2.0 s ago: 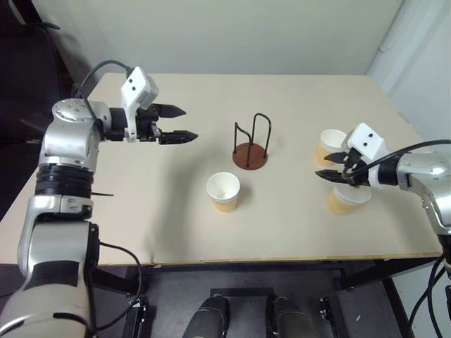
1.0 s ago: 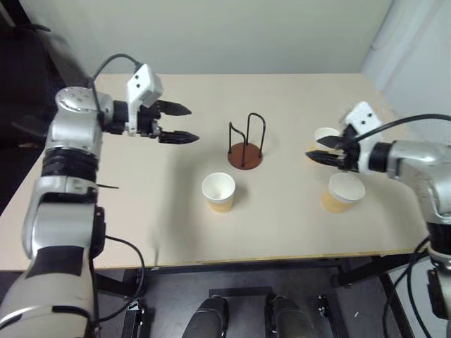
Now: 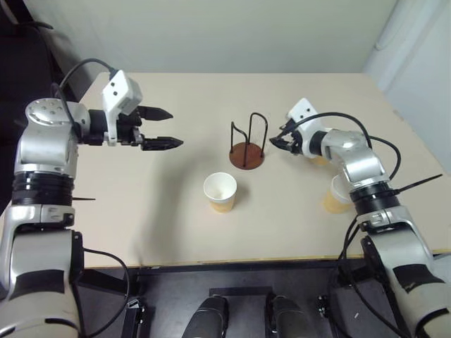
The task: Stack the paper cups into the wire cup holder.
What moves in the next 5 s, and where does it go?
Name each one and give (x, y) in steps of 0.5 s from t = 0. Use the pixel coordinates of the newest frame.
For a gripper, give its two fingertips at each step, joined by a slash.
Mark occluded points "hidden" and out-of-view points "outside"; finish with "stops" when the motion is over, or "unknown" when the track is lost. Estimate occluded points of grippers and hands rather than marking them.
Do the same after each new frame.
wire cup holder with wooden base: (248, 145) (248, 145) (245, 144) (259, 147) (272, 163) (278, 177) (285, 189) (274, 193) (269, 194) stops
left gripper: (173, 116)/(184, 142) (174, 114)/(185, 140) (174, 114)/(185, 140) (175, 113)/(186, 139) (178, 112)/(189, 138) (180, 113)/(190, 139) (181, 115)/(191, 141) (181, 115)/(191, 142) (182, 115)/(192, 142) (182, 115)/(192, 142) (194, 127)/(199, 154)
right gripper: (279, 127)/(269, 139) (269, 125)/(259, 135) (261, 124)/(257, 128) (279, 134)/(277, 136) (294, 146)/(292, 150) (299, 155)/(297, 158) (304, 164)/(303, 168) (290, 168)/(289, 171) (284, 168)/(282, 171) (283, 160)/(279, 179) (306, 135)/(298, 159)

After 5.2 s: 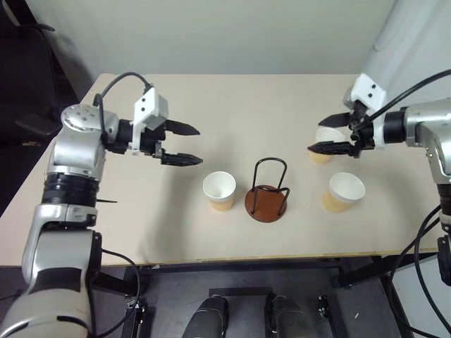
tan and white paper cup: (326, 146) (326, 146) (326, 146) (330, 143) (331, 133) (299, 133) (289, 151) (282, 176) (273, 193) stops
left gripper: (200, 133)/(203, 161) (206, 134)/(209, 161) (207, 133)/(210, 161) (207, 134)/(209, 162) (205, 129)/(205, 160) (204, 125)/(204, 155) (204, 125)/(204, 155) (205, 127)/(205, 157) (203, 125)/(202, 155) (196, 121)/(194, 152) (207, 136)/(200, 165)
right gripper: (318, 124)/(307, 148) (325, 128)/(317, 149) (325, 142)/(322, 158) (330, 146)/(329, 155) (335, 136)/(330, 145) (310, 133)/(301, 147) (299, 153)/(293, 166) (290, 171)/(289, 186) (285, 155)/(289, 181) (300, 123)/(301, 154) (312, 123)/(313, 153)

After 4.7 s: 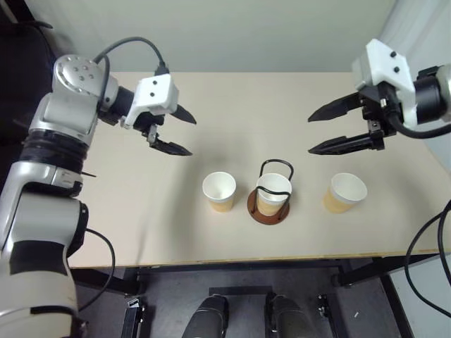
tan and white paper cup: (273, 193) (273, 193) (275, 193) (275, 193) (275, 193) (275, 193) (279, 194) (283, 196) stops
tan and white paper cup: (220, 191) (220, 191) (220, 191) (219, 191) (218, 191) (214, 178) (240, 132) (272, 144) (286, 146) (290, 156) (290, 164)
tan and white paper cup: (346, 193) (346, 193) (346, 193) (346, 193) (346, 193) (346, 193) (351, 195) (355, 196) stops
left gripper: (197, 123)/(192, 154) (214, 145)/(205, 172) (223, 157)/(214, 183) (226, 168)/(220, 185) (230, 180)/(227, 187) (227, 171)/(225, 175) (254, 124)/(253, 128) (288, 136)/(286, 140) (302, 138)/(301, 142) (306, 149)/(304, 154) (305, 157)/(303, 161)
right gripper: (308, 120)/(308, 151) (314, 124)/(316, 155) (318, 125)/(320, 156) (317, 133)/(319, 163) (316, 141)/(319, 170) (318, 145)/(320, 173) (326, 139)/(326, 167) (338, 139)/(338, 167) (346, 142)/(345, 169) (346, 147)/(345, 175) (347, 147)/(347, 175)

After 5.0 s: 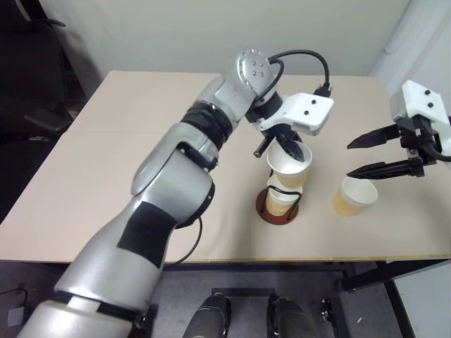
tan and white paper cup: (290, 164) (289, 170) (286, 174) (285, 185) (285, 190) (283, 190) (281, 189) (280, 190) stops
tan and white paper cup: (355, 196) (355, 196) (355, 196) (355, 196) (355, 196) (353, 195) (353, 194) (357, 194) (361, 194) (339, 149) (316, 150)
left gripper: (305, 157)/(303, 161) (304, 162)/(302, 166) (302, 168)/(299, 173) (309, 161)/(298, 177) (293, 131)/(286, 152) (272, 129)/(267, 152) (254, 143)/(247, 166) (224, 143)/(220, 167) (195, 144)/(192, 168) (195, 139)/(193, 162) (203, 140)/(200, 163)
right gripper: (347, 147)/(347, 175) (347, 150)/(346, 177) (347, 151)/(346, 178) (347, 151)/(346, 178) (352, 159)/(351, 186) (360, 173)/(360, 199) (361, 186)/(362, 208) (363, 193)/(363, 208) (366, 199)/(363, 208) (352, 153)/(342, 168) (331, 153)/(321, 169)

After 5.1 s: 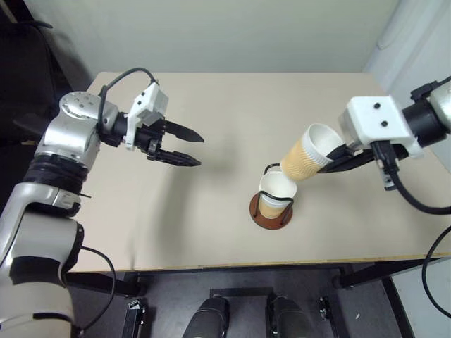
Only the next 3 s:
tan and white paper cup: (312, 152) (300, 161) (293, 168) (286, 177) (279, 186) (279, 188) (276, 186)
left gripper: (204, 141)/(202, 163) (206, 139)/(203, 162) (205, 138)/(202, 161) (205, 139)/(201, 162) (204, 139)/(201, 163) (196, 137)/(196, 156) (180, 119)/(184, 137)
right gripper: (326, 156)/(317, 172) (314, 164)/(306, 180) (305, 169)/(302, 186) (296, 173)/(300, 194) (287, 178)/(298, 203) (314, 139)/(309, 169) (335, 139)/(320, 163)

